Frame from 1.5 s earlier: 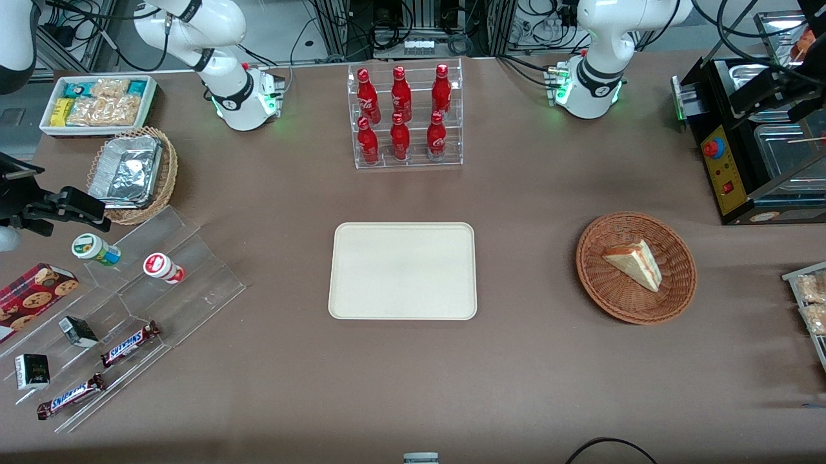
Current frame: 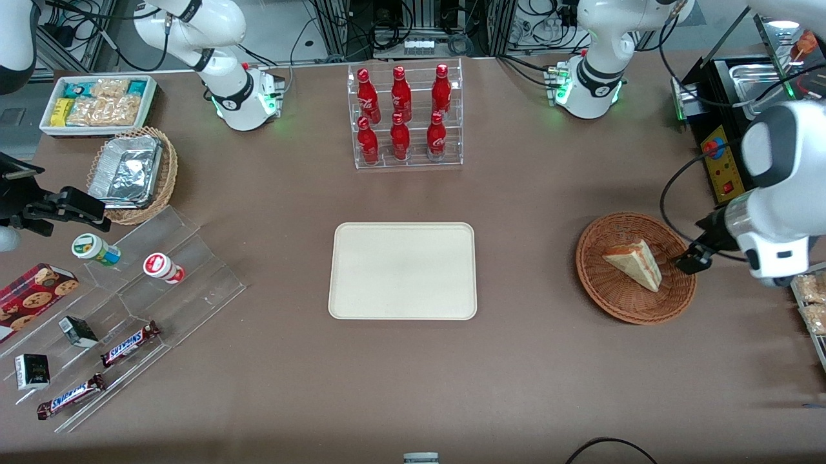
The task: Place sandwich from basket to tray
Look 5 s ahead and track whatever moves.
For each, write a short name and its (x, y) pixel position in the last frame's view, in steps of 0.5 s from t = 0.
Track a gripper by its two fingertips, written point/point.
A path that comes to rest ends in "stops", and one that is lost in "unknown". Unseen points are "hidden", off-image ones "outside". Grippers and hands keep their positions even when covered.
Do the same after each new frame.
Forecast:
triangular sandwich: (635, 263) (635, 263) (635, 263) (635, 263) (635, 263) (643, 253) (624, 245) (548, 244) (467, 251) (445, 260) (445, 264)
gripper: (677, 261)/(699, 227) (648, 274)/(664, 241) (635, 273)/(647, 241) (631, 270)/(643, 239) (628, 267)/(635, 249) (639, 251)/(642, 245) (632, 231)/(636, 226) (531, 222)/(537, 219) (458, 229)/(465, 228) (442, 247)/(448, 246) (444, 251)/(449, 250)

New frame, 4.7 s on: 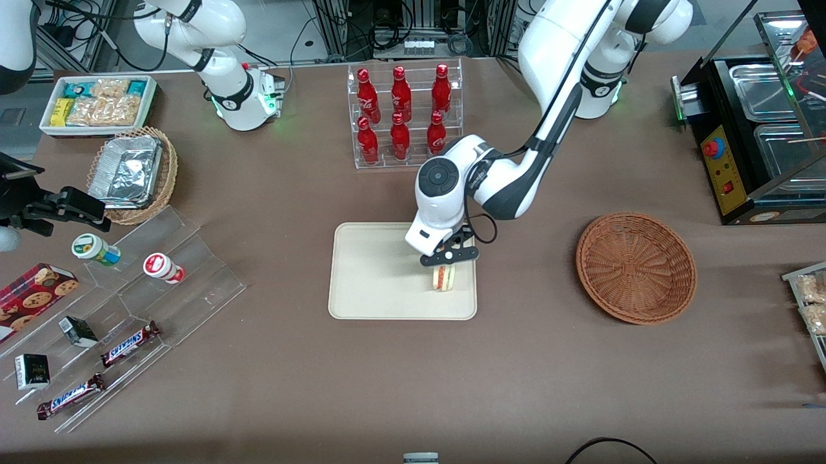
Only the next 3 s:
gripper: (442, 249)/(448, 248) (443, 252)/(450, 251) (431, 255)/(459, 250) (458, 234)/(498, 222) (569, 178)/(618, 161) (671, 106)/(726, 95) (696, 93)/(750, 84)

